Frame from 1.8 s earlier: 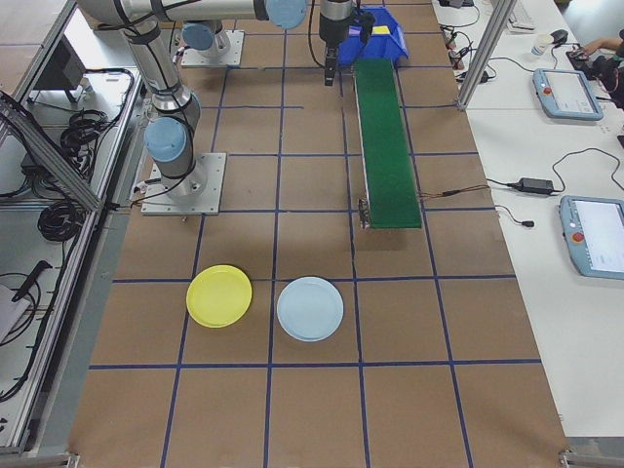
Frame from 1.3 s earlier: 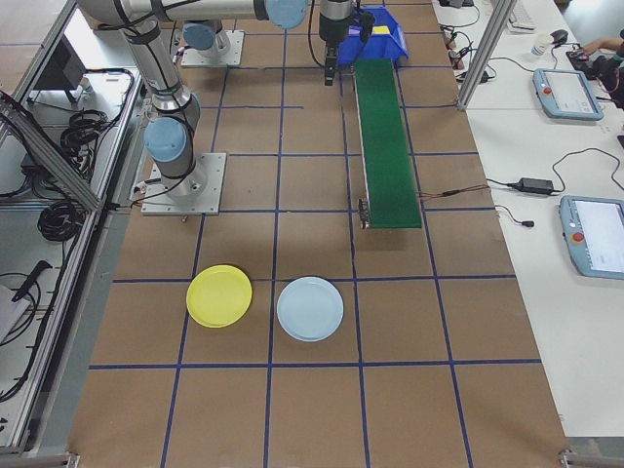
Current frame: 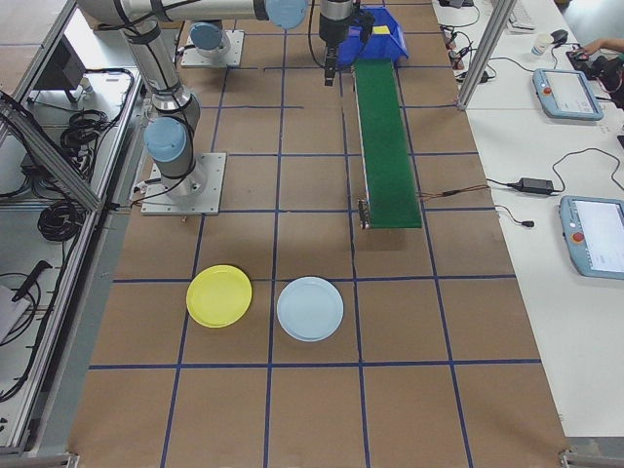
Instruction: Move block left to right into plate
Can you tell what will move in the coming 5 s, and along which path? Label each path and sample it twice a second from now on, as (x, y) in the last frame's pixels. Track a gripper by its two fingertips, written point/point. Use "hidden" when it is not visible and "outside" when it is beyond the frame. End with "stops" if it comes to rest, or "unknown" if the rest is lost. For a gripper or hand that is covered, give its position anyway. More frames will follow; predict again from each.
purple block: hidden hidden hidden hidden hidden hidden (367, 4) (371, 10) (372, 38) (373, 59) (374, 65)
right gripper: outside outside outside outside outside outside (366, 6)/(366, 1) (369, 14)/(369, 6) (371, 41)/(371, 32) (373, 55)/(373, 45) (377, 41)/(377, 32)

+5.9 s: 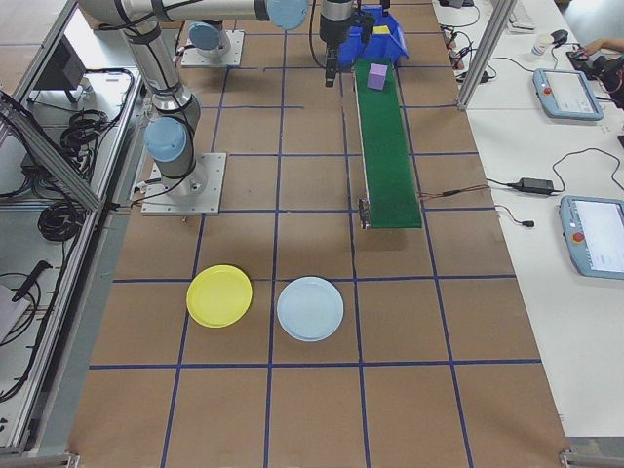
purple block: (376, 76) (377, 82) (378, 88) (379, 94) (380, 100) (381, 106) (382, 113) (384, 121) (384, 128) (385, 135) (386, 142)
yellow block: (380, 34) (380, 34) (380, 34) (380, 34) (379, 34) (378, 33) hidden hidden hidden (380, 77) (381, 82)
left gripper: (330, 87)/(331, 75) (330, 87)/(331, 75) (330, 87)/(331, 75) (330, 87)/(331, 75) (330, 87)/(331, 75) (331, 87)/(331, 75) (349, 112)/(351, 99) (369, 139)/(372, 125) (380, 155)/(383, 140) (389, 165)/(390, 150) (392, 169)/(393, 153)
right gripper: (385, 16)/(385, 7) (385, 22)/(384, 13) (384, 28)/(384, 20) (384, 33)/(383, 26) (382, 34)/(381, 26) (379, 35)/(379, 27) (380, 33)/(380, 25) (381, 31)/(380, 22) outside outside outside

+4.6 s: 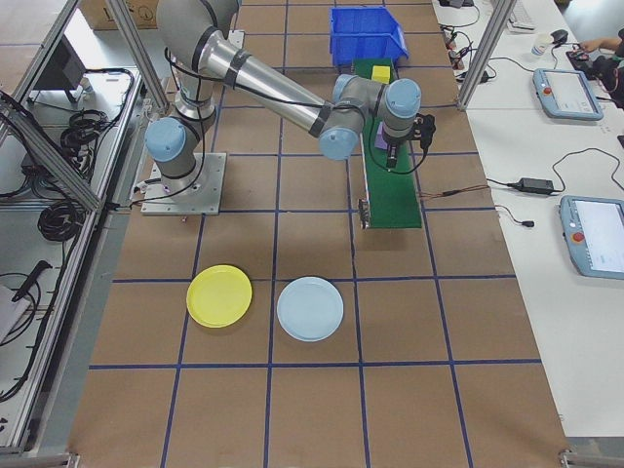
purple block: (385, 137) (386, 144) (387, 151) (388, 158) (389, 166) (385, 183) (381, 201) (350, 246) (324, 285) (319, 300) (328, 300)
yellow block: (380, 77) (381, 83) (382, 90) (383, 96) (384, 102) (386, 108) (387, 115) (388, 121) (388, 128) (389, 134) (390, 141)
left gripper: (391, 168)/(392, 152) (392, 169)/(393, 153) (394, 170)/(395, 154) (395, 172)/(396, 156) (395, 177)/(396, 163) (390, 193)/(392, 180) (386, 210)/(388, 196) (355, 256)/(357, 242) (326, 297)/(330, 280) (313, 311)/(321, 292) (322, 290)/(334, 270)

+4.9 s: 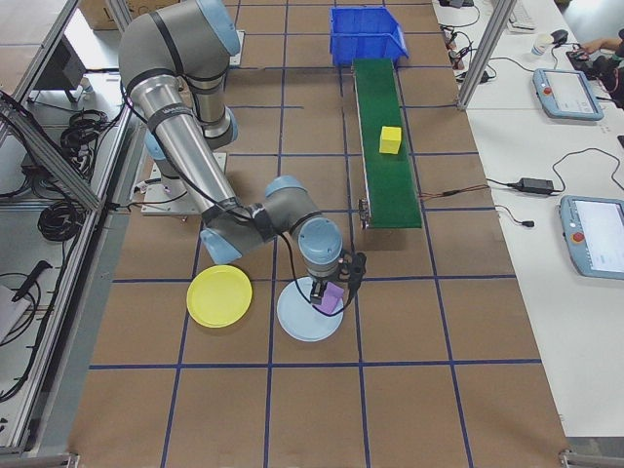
yellow block: (390, 139) (392, 148) (393, 157) (393, 167) (395, 175) (397, 183) (368, 199) (337, 215) (302, 240) (264, 270) (248, 280)
left gripper: (315, 303)/(327, 283) (354, 230)/(365, 212) (371, 209)/(378, 192) (384, 196)/(388, 178) (393, 189)/(395, 172) (395, 194)/(397, 179) (365, 209)/(369, 194) (334, 225)/(340, 210) (297, 249)/(305, 234) (258, 276)/(267, 262) (231, 295)/(244, 279)

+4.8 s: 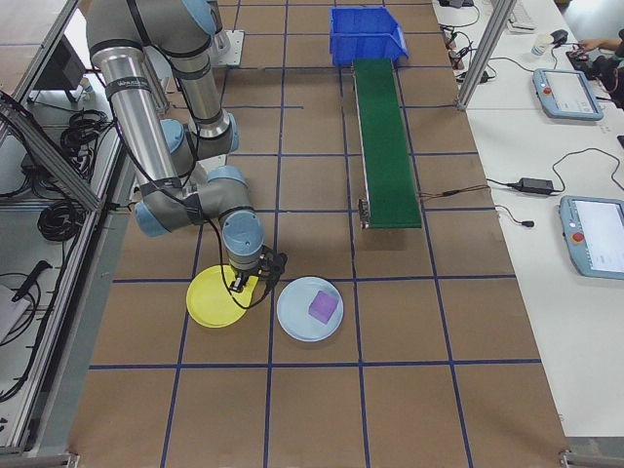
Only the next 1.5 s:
yellow block: (244, 286) (253, 274) (258, 267) (262, 260)
left gripper: (237, 291)/(247, 277) (224, 299)/(241, 280) (245, 286)/(259, 267) (270, 270)/(280, 252)

